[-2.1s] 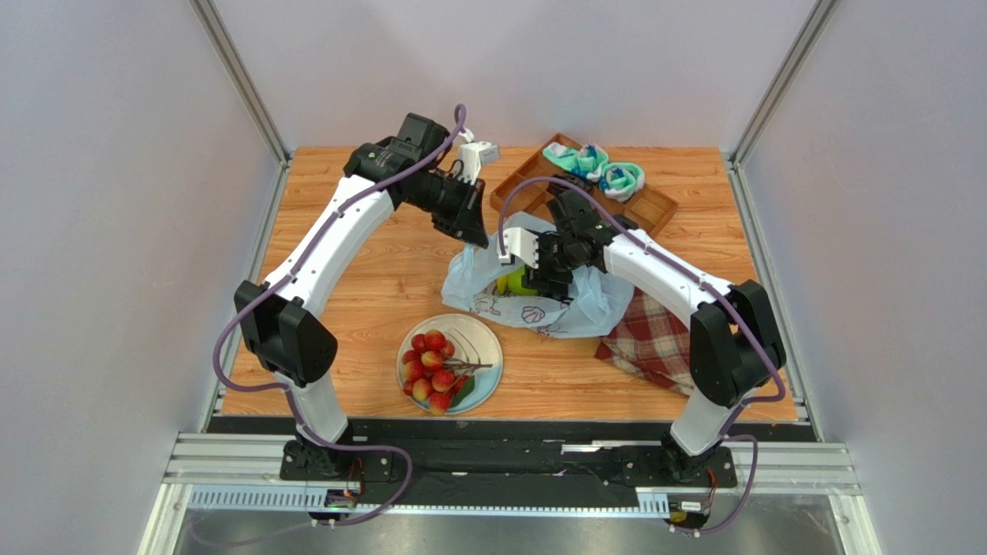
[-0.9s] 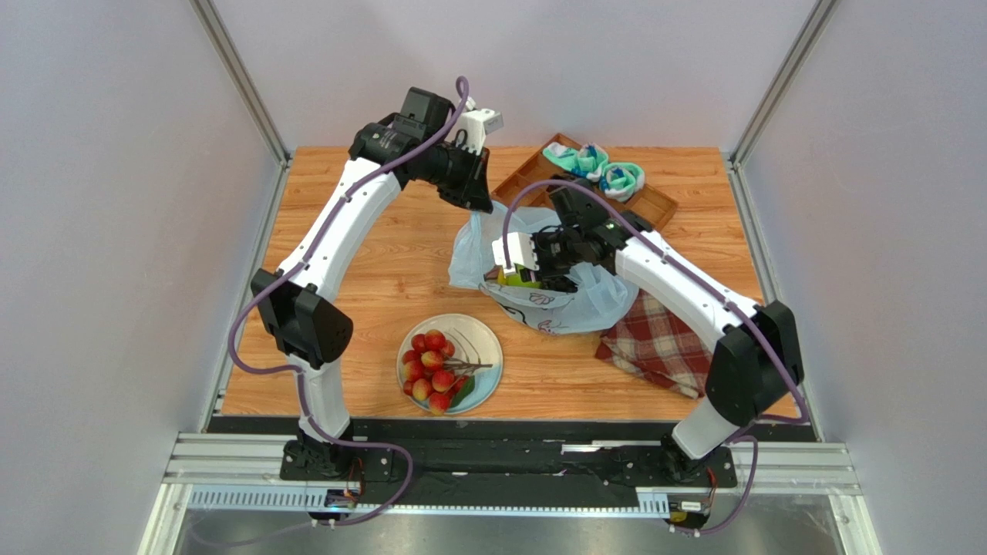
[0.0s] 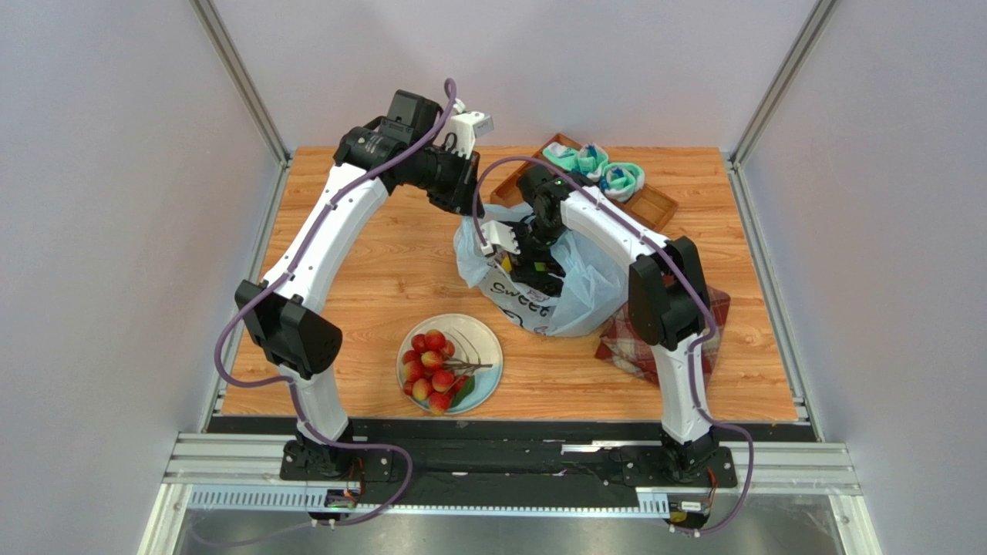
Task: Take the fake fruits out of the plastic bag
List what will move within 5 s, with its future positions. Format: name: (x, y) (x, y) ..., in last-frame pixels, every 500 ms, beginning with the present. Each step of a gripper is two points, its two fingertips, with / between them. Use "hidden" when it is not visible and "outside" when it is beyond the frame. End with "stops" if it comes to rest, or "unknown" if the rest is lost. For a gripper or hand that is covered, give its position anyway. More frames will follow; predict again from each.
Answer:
green apple: (531, 270) (531, 270) (519, 267) (474, 323) (460, 318) stops
black grape bunch: hidden hidden hidden hidden hidden hidden hidden (540, 277) hidden (566, 310) (570, 311)
yellow banana: (509, 264) (510, 262) hidden hidden hidden hidden hidden (511, 266) (515, 280) stops
robot's left gripper: (485, 215)/(485, 215) (486, 217)/(486, 217) (487, 218)/(487, 218) (478, 206)/(478, 206) (467, 206)/(467, 206) (466, 210)/(466, 210) (468, 208)/(468, 208) (477, 212)/(477, 212) (478, 229)/(478, 229) (481, 250)/(481, 250) (474, 247)/(474, 247)
robot's right gripper: (533, 290)/(523, 257) (536, 281)/(532, 256) (541, 268)/(539, 232) (484, 337)/(475, 307) (467, 328)/(460, 301) (465, 330)/(458, 303) (465, 340)/(457, 299) (519, 246)/(523, 211) (585, 336)/(585, 324) (573, 315)/(574, 296) (529, 279)/(541, 260)

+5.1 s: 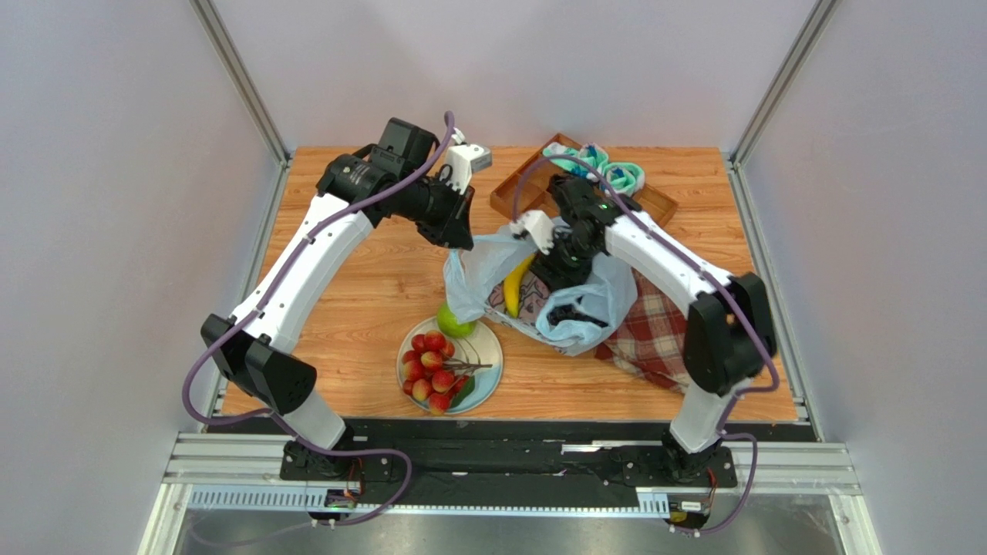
light blue plastic bag: (541, 288) (561, 310) (565, 314) (566, 311) (564, 310) (560, 313) (554, 311) (552, 297) (553, 304) (552, 314) (554, 313)
robot's left gripper: (473, 247)/(473, 247) (493, 274)/(493, 274) (488, 278)/(488, 278) (487, 249)/(487, 249) (500, 204)/(512, 215) (464, 218)/(479, 233) (462, 215)/(478, 231) (464, 219)/(479, 234) (465, 220)/(481, 235) (479, 212)/(495, 226) (477, 214)/(495, 230)
robot's right gripper: (559, 300)/(570, 280) (652, 389)/(656, 358) (594, 320)/(594, 292) (585, 337)/(577, 311) (587, 334)/(578, 304) (588, 328)/(579, 299) (588, 324)/(579, 293) (583, 321)/(573, 294) (577, 313)/(576, 309) (568, 295)/(568, 294) (586, 331)/(578, 311)

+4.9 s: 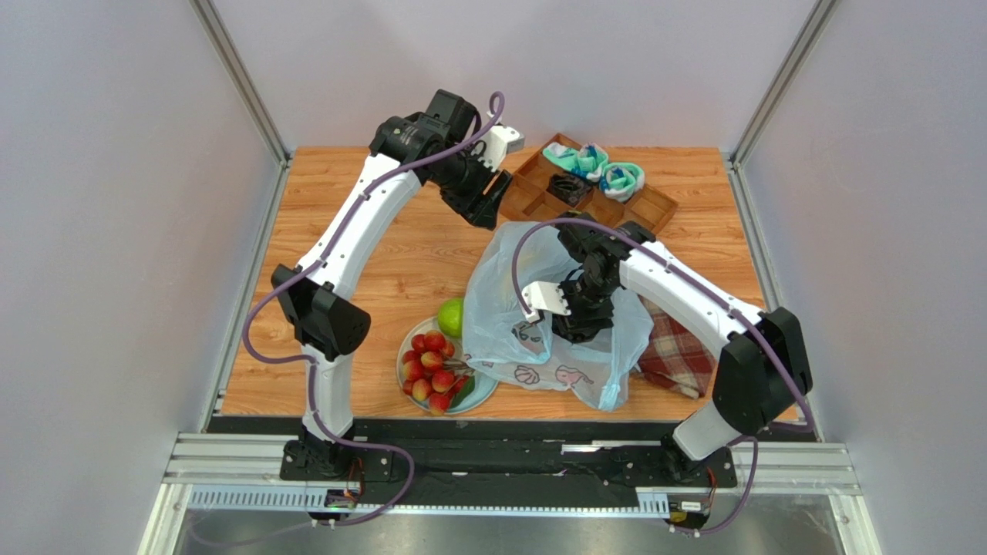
light blue plastic bag: (554, 313) (554, 313) (553, 316) (556, 316) (557, 317) (553, 300) (564, 293) stops
black grape bunch: (577, 325) (577, 324) (573, 318) (562, 301) (558, 294) (539, 278) (505, 317) (494, 338) (495, 346) (502, 331) (490, 351)
yellow banana: hidden hidden hidden hidden hidden (507, 282) (518, 262) hidden hidden (520, 262) hidden
robot's left gripper: (478, 212)/(496, 228) (460, 225)/(479, 242) (449, 232)/(467, 252) (481, 294)/(489, 341) (505, 278)/(512, 300) (491, 234)/(491, 234) (516, 207)/(516, 207) (518, 208)/(518, 208) (508, 210)/(508, 210) stops
robot's right gripper: (587, 332)/(580, 314) (579, 327)/(573, 312) (573, 297)/(573, 297) (572, 286)/(572, 286) (571, 283)/(571, 283) (560, 262)/(560, 262) (517, 319)/(517, 319) (511, 329)/(511, 329) (509, 332)/(509, 332) (514, 315)/(514, 315) (499, 340)/(499, 340)

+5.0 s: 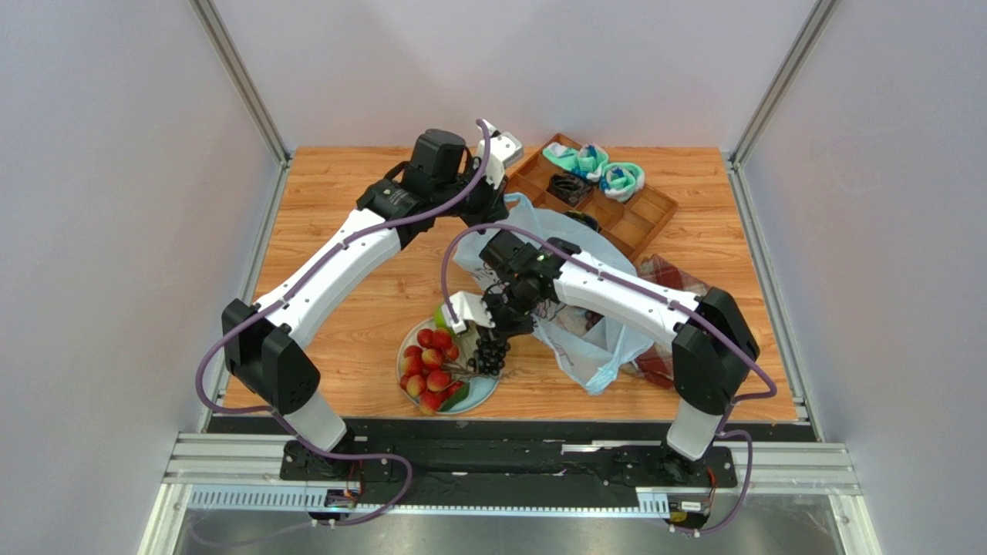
light blue plastic bag: (563, 291) (563, 291) (563, 288) (564, 279) (562, 277) (561, 278) (563, 279) (564, 278) (563, 291) (557, 288) (549, 272)
dark red grape bunch: (580, 307) hidden hidden (585, 311) hidden hidden (586, 310) (586, 302) (579, 295) (575, 288) (568, 274)
yellow banana: hidden hidden hidden hidden (538, 256) hidden hidden (530, 260) (521, 271) stops
robot's left gripper: (509, 215)/(509, 215) (509, 216)/(509, 216) (511, 216)/(511, 216) (520, 203)/(520, 203) (527, 194)/(527, 194) (524, 193)/(524, 193) (525, 194)/(525, 194) (519, 191)/(519, 191) (512, 214)/(512, 214) (506, 225)/(506, 225) (504, 224)/(504, 224)
robot's right gripper: (499, 340)/(499, 340) (496, 353)/(493, 347) (484, 352)/(480, 343) (489, 346)/(484, 324) (517, 351)/(516, 345) (493, 340)/(492, 333) (494, 335)/(491, 323) (547, 327)/(545, 304) (589, 299)/(589, 283) (579, 288)/(576, 271) (595, 278)/(594, 255)

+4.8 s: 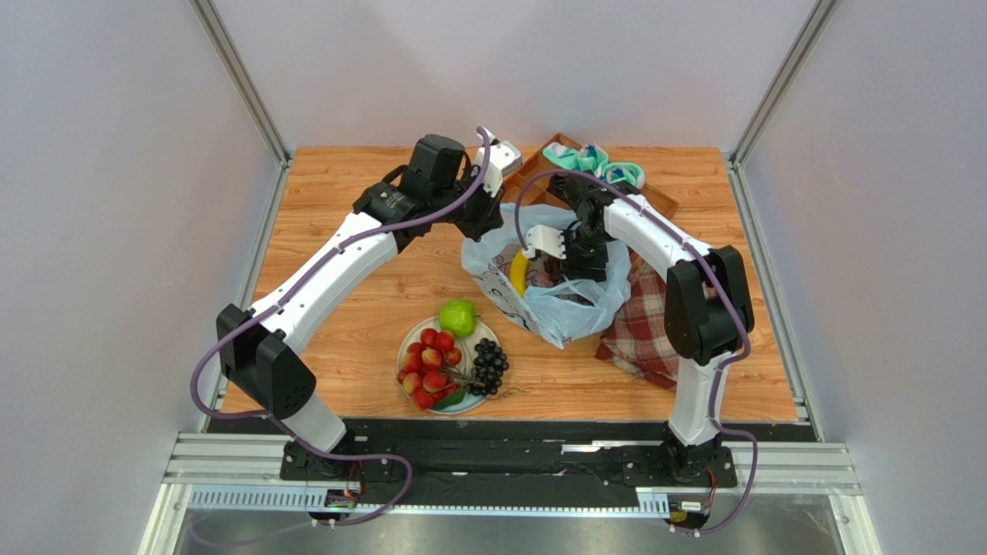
dark red grape bunch: (568, 274) (569, 274) (569, 276) (568, 274) (565, 272) (561, 262) (509, 304) (471, 323) (457, 341) (454, 352) (455, 350)
robot's left gripper: (503, 224)/(503, 224) (512, 209)/(512, 209) (514, 210)/(514, 210) (509, 212)/(509, 212) (509, 209)/(509, 209) (511, 211)/(511, 211) (503, 202)/(503, 202) stops
robot's right gripper: (590, 284)/(587, 261) (602, 263)/(602, 238) (560, 271)/(556, 258) (579, 286)/(570, 254) (581, 275)/(581, 274) (581, 242)/(581, 241) (518, 293)/(518, 292) (480, 298)/(480, 298) (467, 323)/(464, 315) (486, 308)/(478, 283) (533, 256)/(532, 243)

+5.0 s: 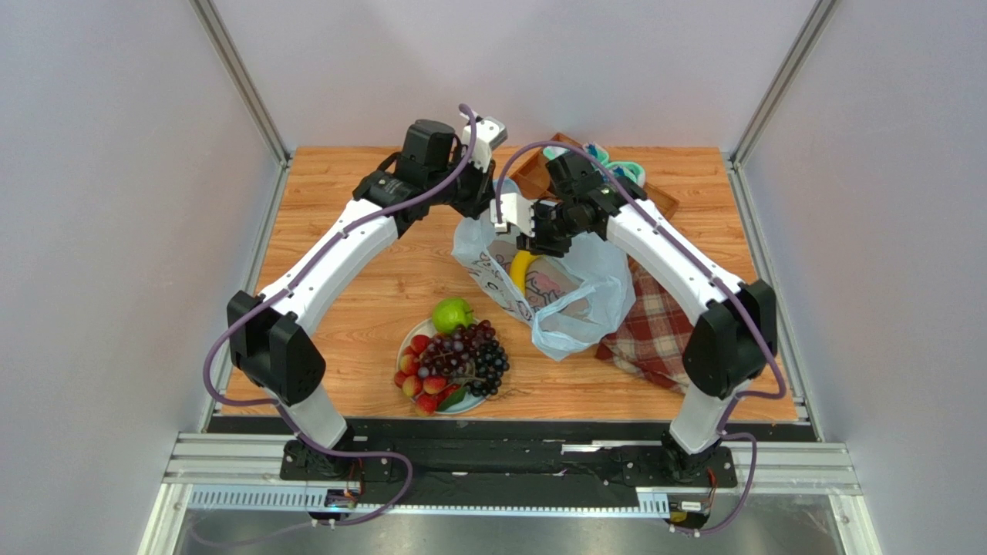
light blue plastic bag: (546, 274) (550, 287) (549, 290) (549, 298) (546, 300) (543, 270) (527, 239) (528, 250) (591, 247) (583, 272) (565, 265)
yellow banana: (521, 271) (521, 285) (521, 293) (521, 295) (513, 283) hidden hidden hidden hidden hidden hidden
robot's left gripper: (497, 201)/(497, 201) (494, 215)/(494, 215) (488, 263)/(488, 263) (495, 260)/(495, 260) (500, 257)/(500, 257) (522, 188)/(522, 188) (583, 121)/(583, 121) (606, 155)/(606, 155) (627, 156)/(627, 156) (593, 246)/(593, 246) (543, 239)/(543, 239)
robot's right gripper: (532, 254)/(532, 241) (552, 265)/(551, 253) (569, 293)/(575, 274) (529, 288)/(549, 273) (522, 303)/(542, 293) (548, 256)/(571, 242) (533, 292)/(545, 287) (588, 299)/(607, 298) (681, 284)/(705, 285) (620, 284)/(638, 274) (584, 272)/(598, 263)

